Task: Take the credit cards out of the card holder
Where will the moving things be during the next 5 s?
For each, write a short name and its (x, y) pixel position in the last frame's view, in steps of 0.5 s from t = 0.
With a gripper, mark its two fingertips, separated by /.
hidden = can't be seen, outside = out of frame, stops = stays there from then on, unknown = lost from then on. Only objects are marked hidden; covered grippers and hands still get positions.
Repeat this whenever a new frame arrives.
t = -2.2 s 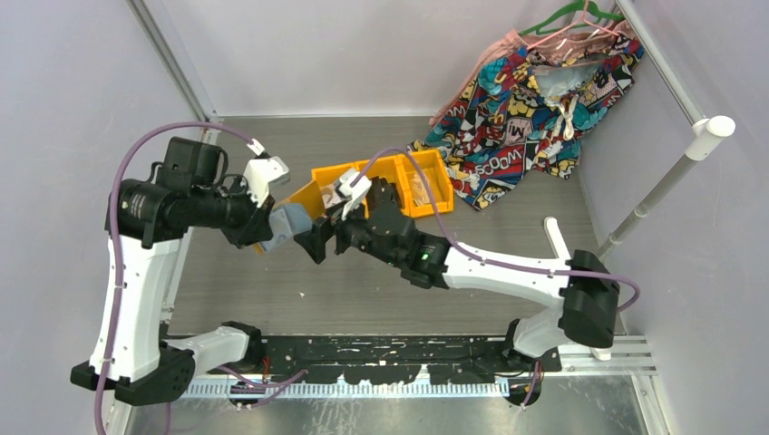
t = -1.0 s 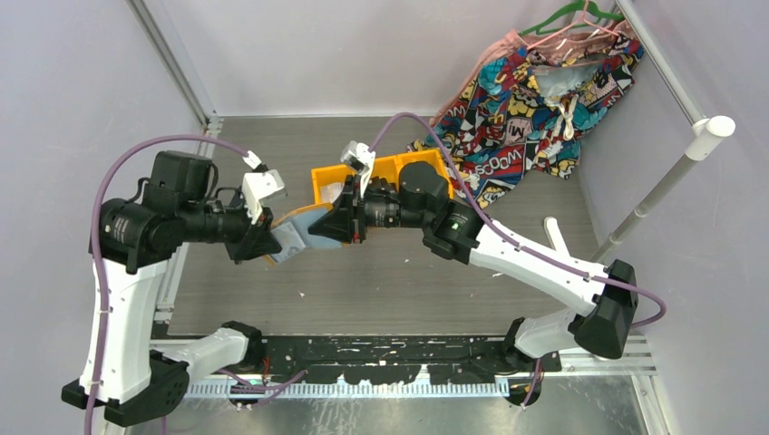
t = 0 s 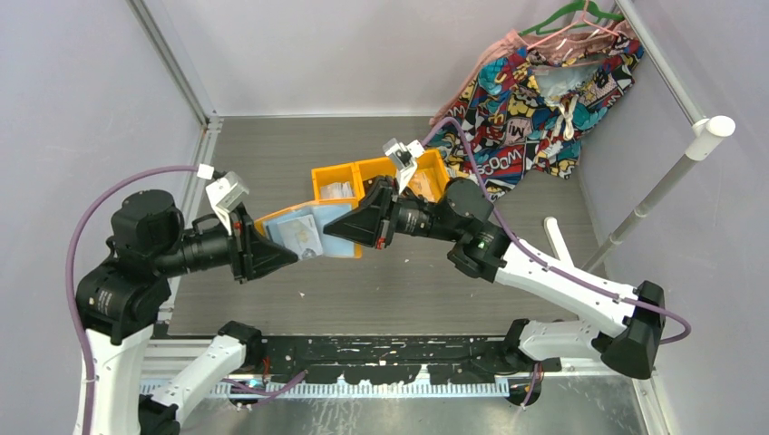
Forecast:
orange card holder with blue sleeves: (308, 231) (313, 235) (317, 236) (313, 225) (310, 224) (307, 228) (312, 230) (314, 219) stops
silver credit card: (300, 237) (306, 240) (304, 239) (298, 229) (299, 226) (304, 232) (305, 233) (305, 222) stops
robot's left gripper: (296, 247)/(299, 253) (306, 250)/(308, 255) (312, 249)/(313, 252) (307, 237)/(309, 239) (305, 236)/(308, 238) (308, 244)/(310, 247) (311, 247)/(313, 250) (311, 237)/(312, 238) (309, 228)/(310, 229) stops
robot's right gripper: (324, 227)/(324, 226) (329, 230)/(329, 229) (331, 230)/(331, 228) (336, 213)/(345, 202) (322, 200)/(333, 195) (315, 223)/(323, 221) (315, 218)/(316, 218) (313, 216)/(315, 216) (313, 209)/(314, 209) stops

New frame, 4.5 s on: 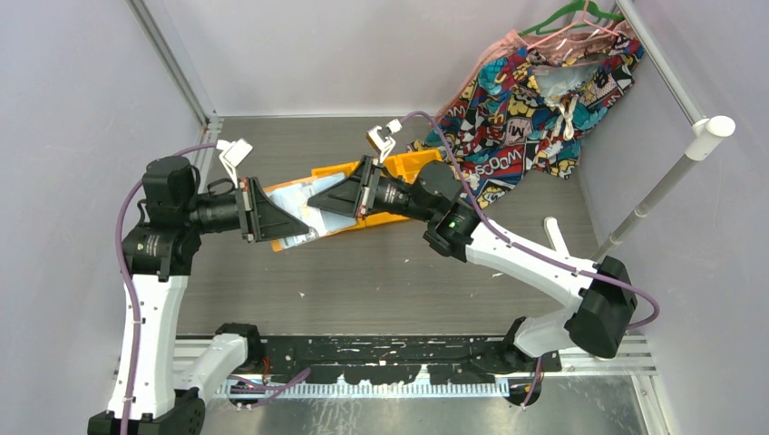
orange card holder with blue sleeves: (310, 213) (310, 216) (310, 216) (300, 216) (293, 218) (293, 221) (294, 225) (296, 230) (298, 232) (299, 235) (301, 239)
silver credit card: (305, 214) (306, 217) (319, 216) (347, 196) (356, 186) (343, 193) (341, 198) stops
robot's left gripper: (308, 227)/(308, 227) (307, 231)/(308, 232) (307, 231)/(308, 231) (297, 224)/(299, 226) (284, 235)/(286, 236) (283, 236)/(286, 238) (285, 240)/(288, 242) (288, 244)/(290, 246) (291, 246)/(293, 249) stops
robot's right gripper: (308, 202)/(308, 202) (310, 205)/(310, 205) (327, 205)/(327, 205) (368, 182)/(368, 182) (360, 176)/(360, 176) (342, 182)/(342, 182) (331, 172)/(346, 175) (332, 183)/(346, 175) (313, 230)/(331, 221) (314, 230)/(324, 224) (308, 233)/(314, 229)

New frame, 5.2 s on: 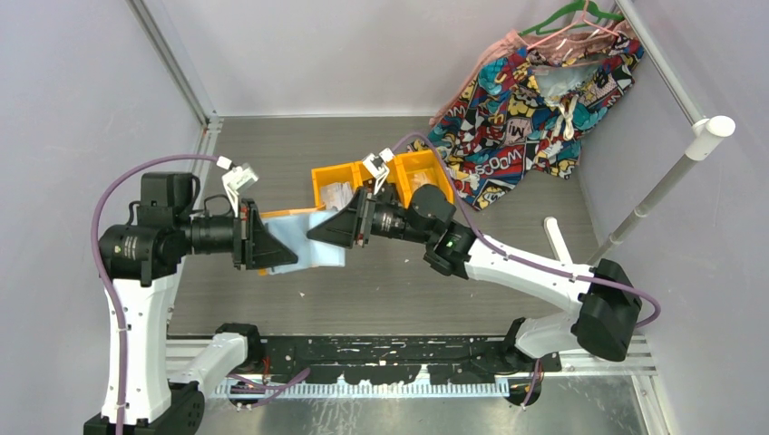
orange card holder with blue sleeves: (302, 240) (300, 247) (297, 250) (297, 251) (300, 249) (309, 245) (320, 243) (322, 246) (322, 247) (322, 249) (324, 254)
black credit card: hidden hidden hidden hidden hidden (289, 237) (301, 236) (302, 238) (302, 240) (302, 242) (303, 248)
robot's left gripper: (297, 252)/(298, 254) (293, 253)/(295, 255) (287, 254)/(289, 257) (287, 253)/(288, 257) (286, 250)/(287, 254) (290, 244)/(292, 251) (287, 249)/(291, 259) (284, 239)/(288, 244) (282, 232)/(288, 240) (283, 232)/(288, 237) (281, 219)/(291, 232)
robot's right gripper: (307, 235)/(313, 230) (323, 245)/(332, 238) (315, 233)/(329, 200) (288, 255)/(297, 225) (290, 239)/(292, 235) (306, 234)/(307, 231) (317, 233)/(318, 230) (318, 239)/(319, 237) (320, 245)/(321, 243) stops

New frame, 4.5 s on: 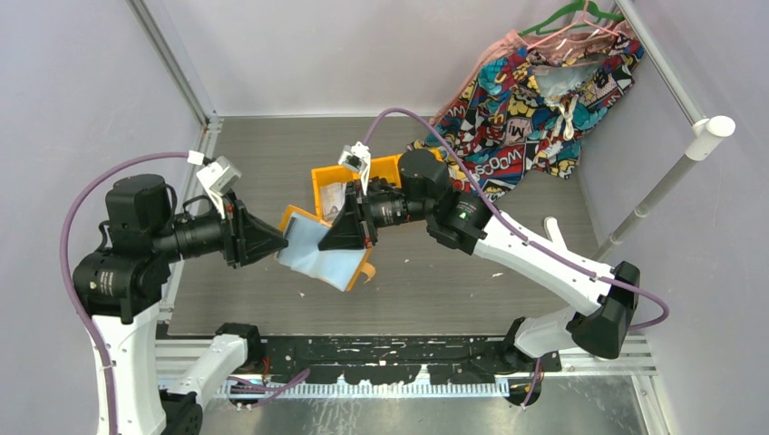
orange card holder with blue sleeves: (322, 249) (324, 253) (325, 258) (324, 262) (320, 262) (310, 250) (297, 249) (303, 264) (315, 275) (321, 280) (312, 269)
black credit card: (302, 242) (303, 247) (305, 253) (304, 257) (300, 258) (290, 251) (277, 250) (284, 261) (293, 270) (300, 275) (295, 266)
robot's left gripper: (284, 233)/(289, 238) (280, 219)/(290, 232) (291, 228)/(296, 236) (302, 249)/(302, 257) (302, 257)/(302, 260) (287, 242)/(290, 245) (273, 240)/(276, 245) (284, 253)/(286, 258) (290, 258)/(292, 266) stops
robot's right gripper: (319, 245)/(320, 243) (322, 251)/(322, 248) (324, 257)/(324, 254) (325, 261)/(325, 259) (322, 266)/(320, 255) (311, 220)/(325, 192) (283, 236)/(305, 205) (296, 260)/(303, 237) (311, 262)/(311, 260) (319, 267)/(319, 265) (319, 271)/(319, 269)

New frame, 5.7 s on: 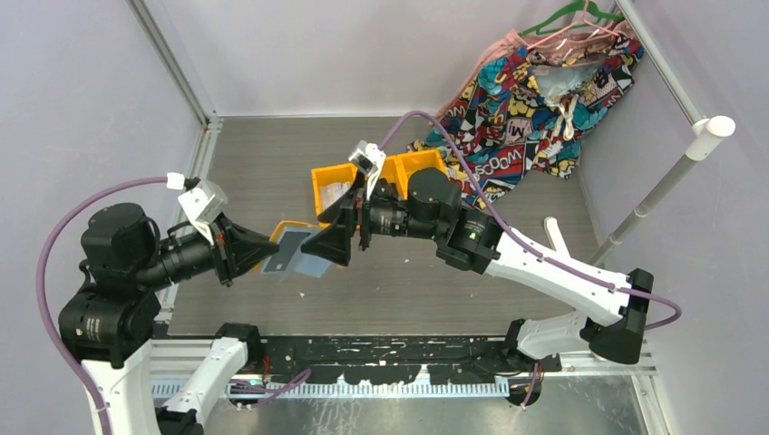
orange card holder with blue sleeves: (297, 250) (296, 248) (318, 267) (324, 275) (320, 268) (314, 240) (311, 226) (310, 223) (310, 224) (309, 227) (309, 230)
black credit card: (286, 250) (282, 249) (297, 263) (301, 270) (300, 266) (300, 240) (299, 226) (298, 223) (299, 224) (299, 227) (298, 230)
robot's left gripper: (277, 239)/(279, 241) (274, 237)/(276, 240) (293, 244)/(294, 246) (298, 252)/(300, 260) (301, 262)/(301, 264) (297, 229)/(299, 231) (298, 221)/(300, 222) (299, 217)/(301, 218) (302, 214)/(303, 216) (301, 218)/(302, 220) (300, 221)/(301, 222)
robot's right gripper: (301, 246)/(317, 218) (296, 243)/(316, 215) (314, 271)/(314, 260) (317, 275)/(317, 272) (311, 273)/(311, 265) (331, 222)/(340, 207) (307, 240)/(315, 234) (304, 235)/(308, 233) stops

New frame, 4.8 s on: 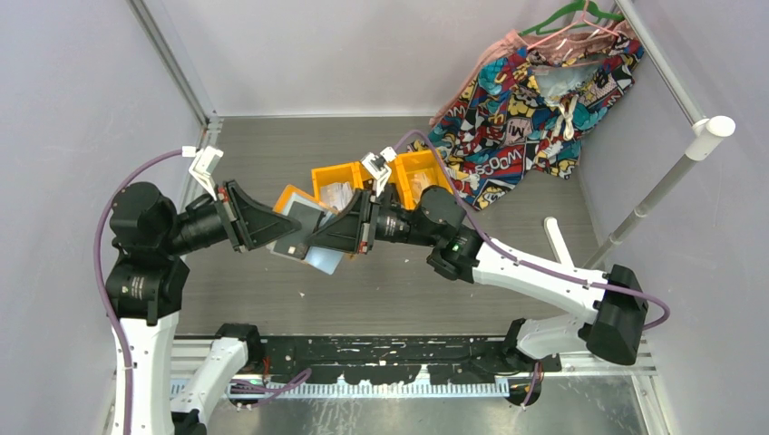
black credit card: (298, 230) (301, 233) (305, 235) (309, 237) (308, 237) (309, 239) (309, 239) (310, 239) (312, 242) (316, 238) (322, 232)
robot's left gripper: (300, 220)/(301, 221) (302, 225)/(303, 226) (305, 229)/(305, 231) (305, 238)/(305, 239) (304, 236)/(305, 238) (305, 240)/(305, 241) (307, 246)/(307, 247) (307, 247)/(307, 248) (307, 248)/(307, 249) (306, 246)/(306, 247) (304, 239)/(305, 240)
robot's right gripper: (307, 237)/(307, 235) (312, 238)/(312, 237) (315, 242)/(315, 242) (323, 235)/(323, 234) (316, 228)/(316, 227) (320, 229)/(320, 229) stops

